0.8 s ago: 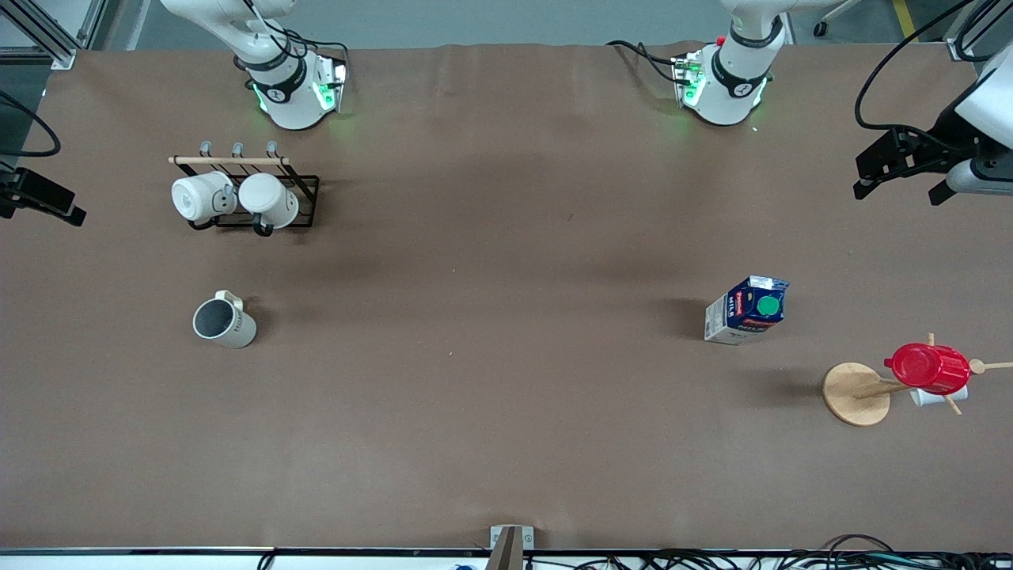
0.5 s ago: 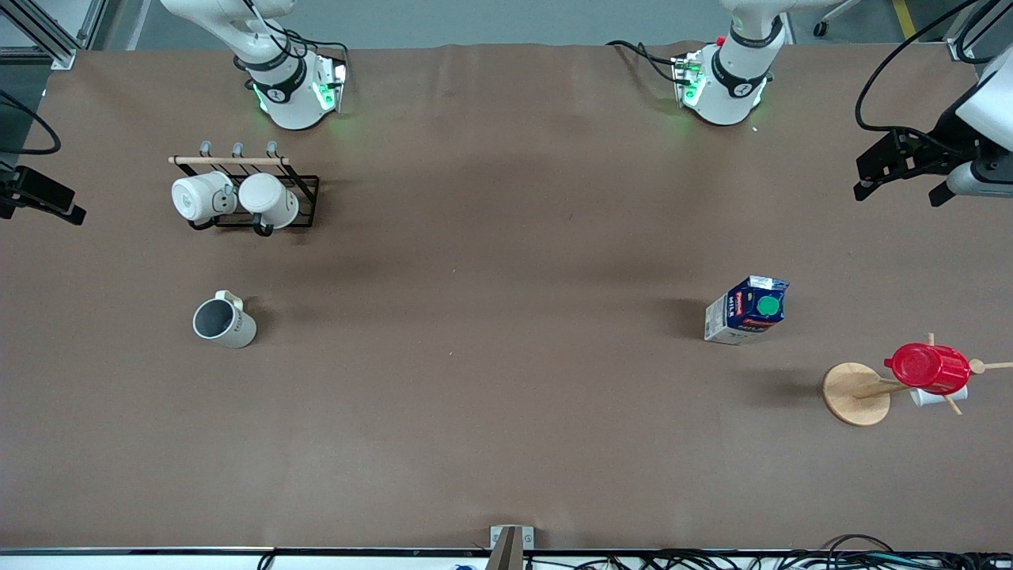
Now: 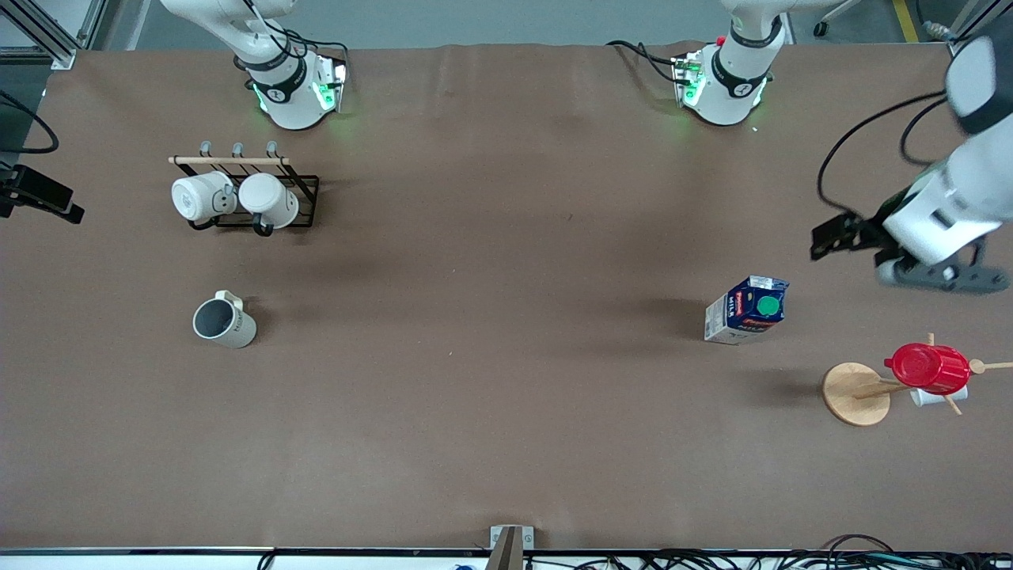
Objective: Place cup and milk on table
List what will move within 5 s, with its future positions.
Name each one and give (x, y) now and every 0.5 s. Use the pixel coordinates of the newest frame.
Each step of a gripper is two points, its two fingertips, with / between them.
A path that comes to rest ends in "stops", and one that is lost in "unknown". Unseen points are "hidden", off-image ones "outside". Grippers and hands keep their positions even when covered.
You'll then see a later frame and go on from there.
grey cup: (225, 320) (225, 320) (225, 320) (225, 320) (225, 320) (228, 321) (257, 324) (336, 316) (416, 308) (458, 303) (467, 301)
blue and white milk carton: (745, 310) (745, 310) (745, 310) (745, 310) (736, 315) (727, 310) (726, 310) (711, 306) (697, 301) (658, 294) (596, 285)
robot's left gripper: (815, 256)/(874, 262) (767, 299)/(817, 305) (755, 302)/(799, 307) (752, 300)/(783, 304) (744, 304)/(765, 306) (733, 300)/(756, 302) (733, 300)/(755, 302) (730, 296)/(753, 298) (709, 291)/(732, 292) (664, 282)/(687, 280) (593, 276)/(614, 271)
robot's right gripper: (14, 212)/(79, 217) (79, 281)/(134, 286) (150, 316)/(196, 315) (171, 326)/(214, 323) (189, 326)/(218, 324) (207, 327)/(208, 326) (240, 330)/(241, 330) (374, 320)/(376, 320) (416, 306)/(418, 306) (441, 302)/(442, 302) (450, 298)/(451, 298)

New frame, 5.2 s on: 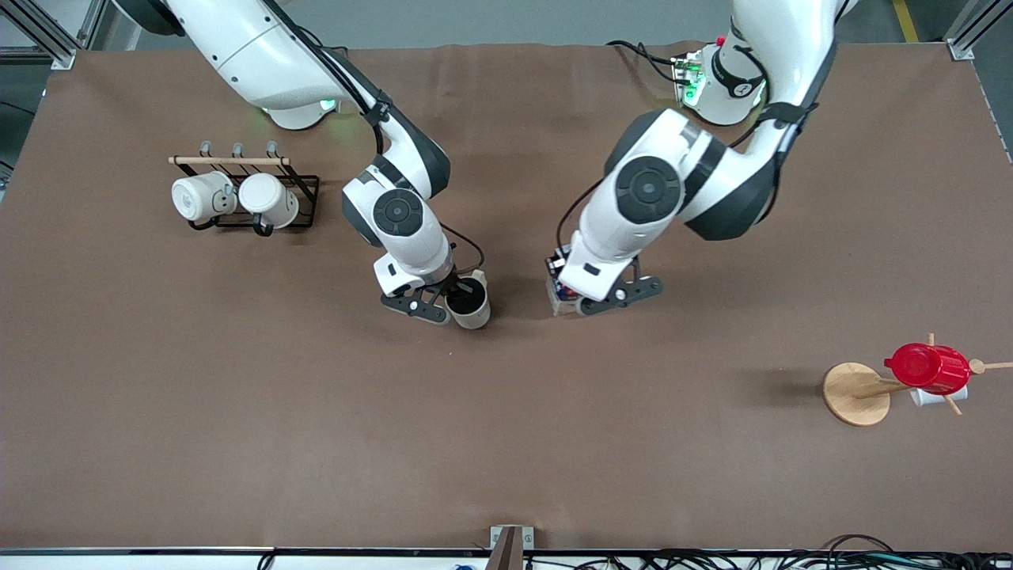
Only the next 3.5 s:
blue and white milk carton: (570, 282) (516, 279) stops
robot's left gripper: (566, 273)/(586, 267) (510, 270)/(529, 262) (504, 274)/(523, 266) (490, 280)/(533, 263) (594, 291)/(648, 270) (744, 263)/(812, 245) (851, 208)/(921, 204) (851, 160)/(922, 158)
robot's right gripper: (450, 297)/(452, 298) (453, 296)/(458, 298) (433, 293)/(468, 303) (352, 291)/(399, 301) (159, 269)/(215, 278) outside/(38, 219) outside/(42, 226) outside/(52, 220)

